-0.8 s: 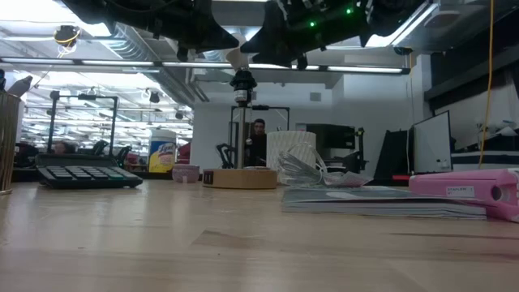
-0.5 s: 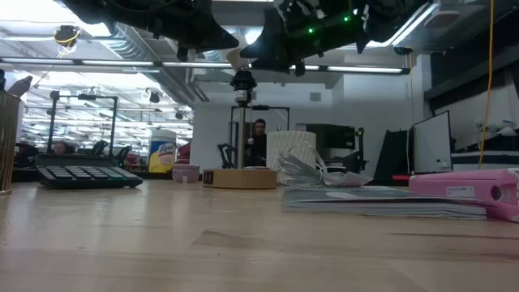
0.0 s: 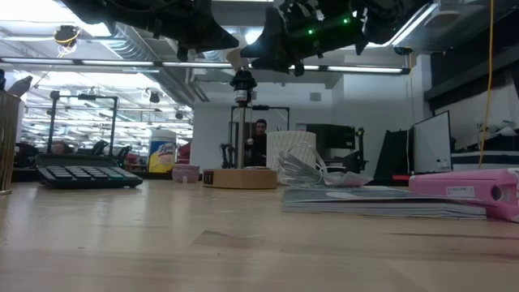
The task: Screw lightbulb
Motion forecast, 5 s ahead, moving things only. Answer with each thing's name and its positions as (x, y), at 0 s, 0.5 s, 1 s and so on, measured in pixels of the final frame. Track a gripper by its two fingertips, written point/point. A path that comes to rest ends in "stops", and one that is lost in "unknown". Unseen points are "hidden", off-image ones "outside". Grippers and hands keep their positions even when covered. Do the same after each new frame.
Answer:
white light bulb: (234, 49) (234, 49) (234, 49) (234, 49) (234, 49) (234, 49) (237, 44) (253, 43) (287, 101) (308, 147) (311, 167)
robot's left gripper: (237, 46)/(237, 46) (237, 46)/(237, 46) (237, 45)/(237, 45) (237, 46)/(237, 46) (237, 46)/(237, 45) (238, 39)/(238, 39) (232, 9)/(232, 9) (231, 7)/(231, 7) (231, 10)/(231, 10) stops
robot's right gripper: (242, 53)/(252, 64) (242, 53)/(252, 63) (239, 52)/(249, 63) (235, 57)/(245, 68) (235, 58)/(241, 64) (235, 55)/(241, 62) (235, 50)/(241, 57) (255, 31)/(261, 38) (303, 96)/(306, 98) (320, 158)/(323, 155) (325, 180)/(327, 175)

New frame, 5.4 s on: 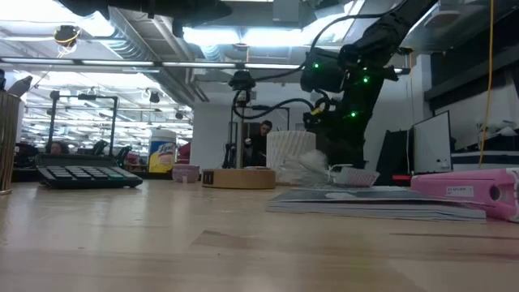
white light bulb: (315, 165) (326, 169) (326, 171) (311, 172) (304, 172) stops
robot's left gripper: (231, 13)/(231, 13) (228, 7)/(228, 6) outside (162, 46)/(162, 46) (153, 86)/(153, 86) (147, 109)/(147, 109) (137, 125)/(137, 125) (140, 84)/(140, 84) (138, 69)/(138, 69) stops
robot's right gripper: (330, 180)/(334, 171) (341, 163)/(343, 156) (338, 74)/(344, 77) (361, 78)/(365, 90) (384, 136)/(384, 146) (397, 161)/(398, 169) (398, 151)/(398, 160) (398, 93)/(394, 110) (401, 75)/(396, 94) stops

